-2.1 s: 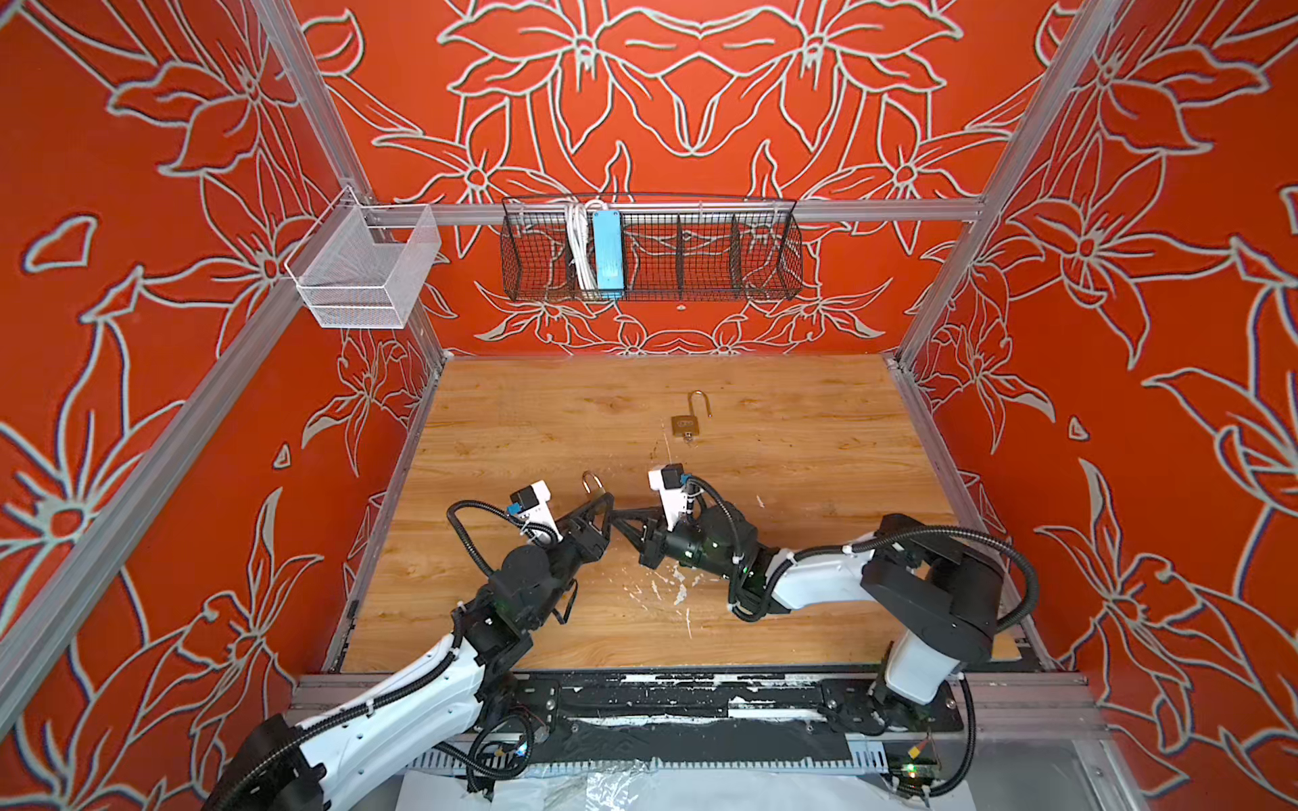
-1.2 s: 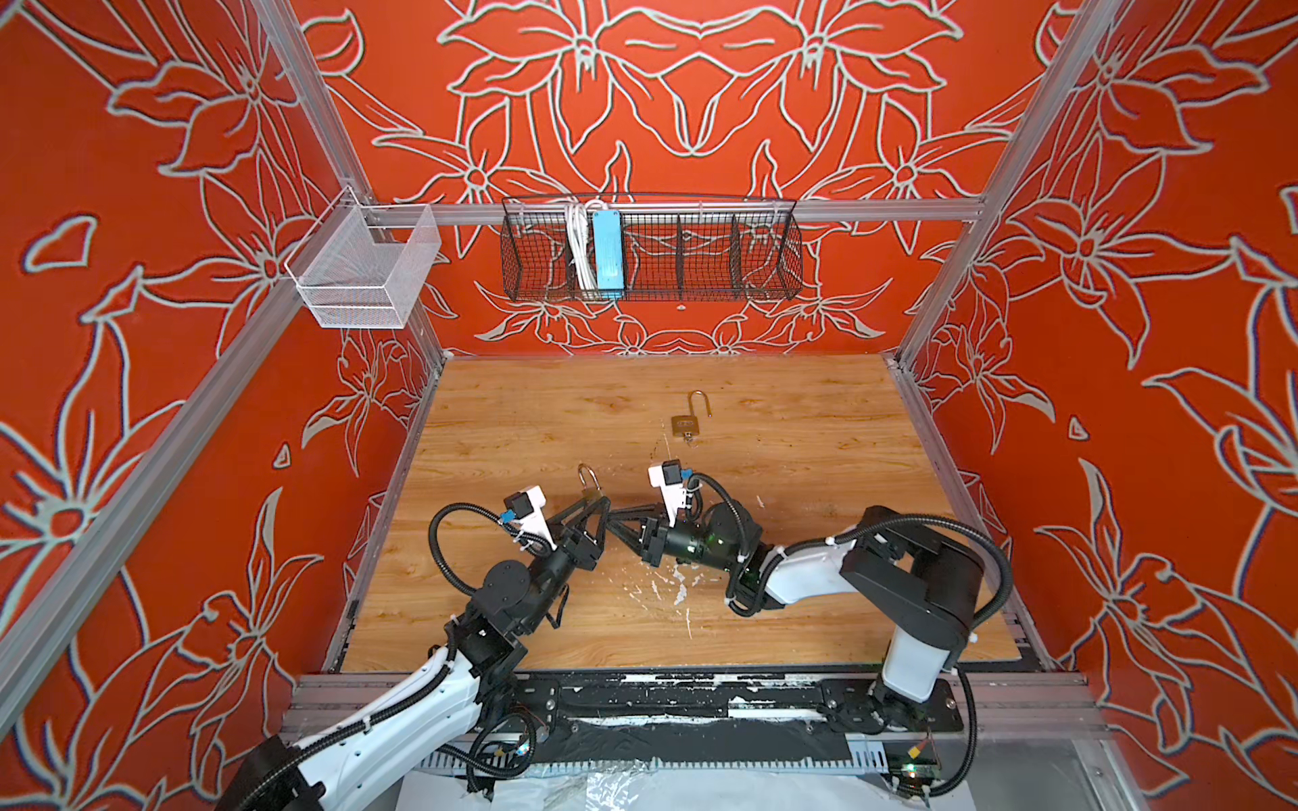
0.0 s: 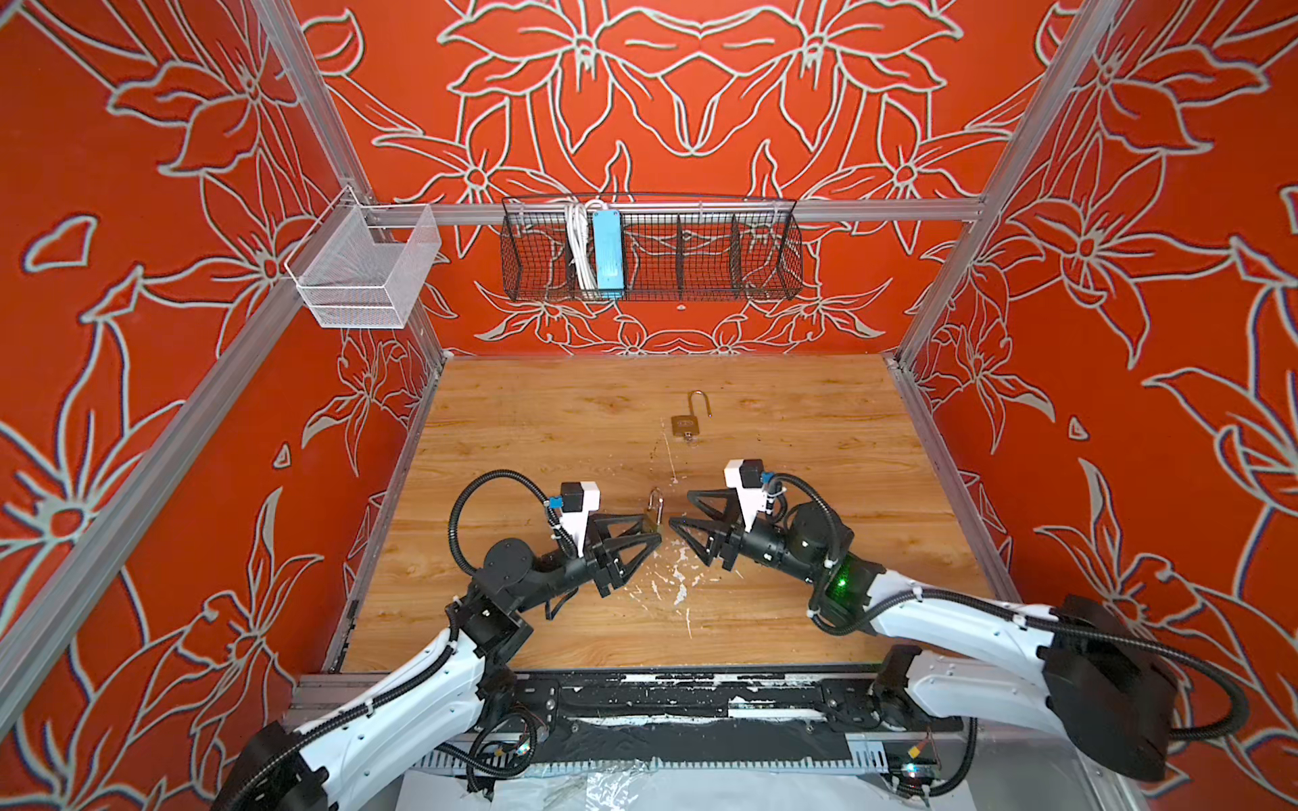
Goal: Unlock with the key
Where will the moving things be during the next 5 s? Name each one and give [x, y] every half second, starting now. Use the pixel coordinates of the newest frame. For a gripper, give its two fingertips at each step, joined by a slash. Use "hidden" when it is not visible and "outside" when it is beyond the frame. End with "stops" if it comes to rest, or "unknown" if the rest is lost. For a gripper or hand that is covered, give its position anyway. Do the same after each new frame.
small brass padlock with key: [653, 515] [662, 520] [666, 524] [669, 522] [671, 520] [666, 477] [660, 425] hidden hidden hidden [678, 452]
robot's left gripper: [649, 520]/[658, 536] [657, 526]/[665, 544] [665, 533]/[671, 551] [663, 526]/[674, 542] [660, 518]/[675, 535] [654, 495]/[674, 509] [647, 429]/[667, 432] [628, 425]/[647, 423] [613, 422]/[631, 419] [626, 437]/[643, 432] [673, 458]/[686, 458]
robot's right gripper: [671, 520]/[687, 496] [669, 520]/[682, 494] [666, 515]/[680, 490] [675, 502]/[696, 484] [683, 501]/[708, 487] [695, 498]/[723, 486] [740, 528]/[775, 507] [750, 549]/[786, 528] [737, 552]/[773, 530] [738, 550]/[774, 528] [740, 516]/[776, 503]

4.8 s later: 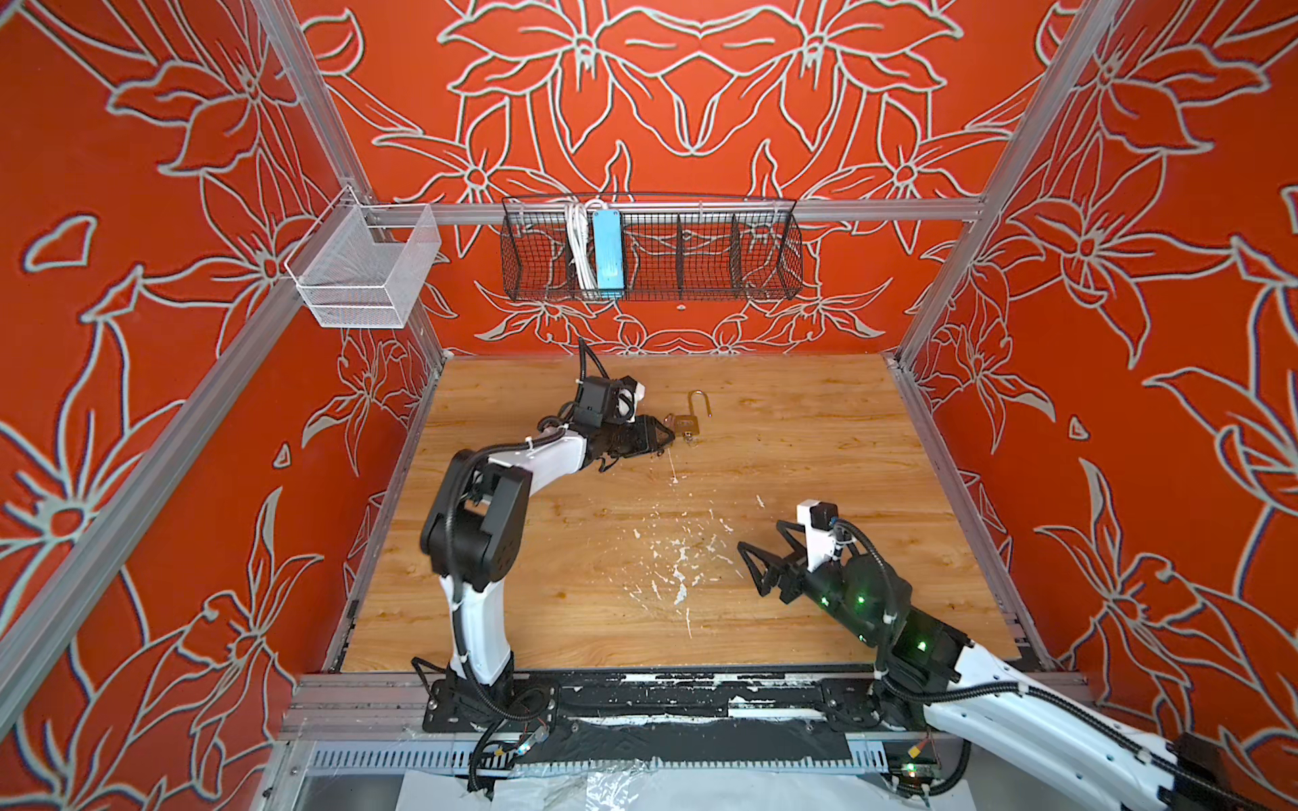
small brass padlock with key: [667, 428] [694, 488] [701, 493] [712, 486] [700, 474] [676, 451] [651, 427] [637, 421] [627, 423] [618, 425] [614, 426]
robot's left gripper: [658, 441]/[673, 437] [689, 498]/[698, 506] [690, 498]/[699, 507] [699, 504]/[707, 514] [694, 481]/[711, 493] [654, 426]/[675, 431] [632, 429]/[648, 424] [623, 423]/[639, 416] [602, 432]/[621, 429] [580, 450]/[622, 445] [505, 484]/[555, 478]
robot's right gripper: [741, 542]/[778, 523] [715, 497]/[741, 487] [712, 479]/[734, 468] [704, 476]/[726, 467] [724, 470]/[755, 470] [752, 496]/[783, 493] [757, 527]/[789, 521] [749, 529]/[780, 522] [752, 529]/[783, 521] [796, 506]/[845, 501] [836, 498]/[889, 503]

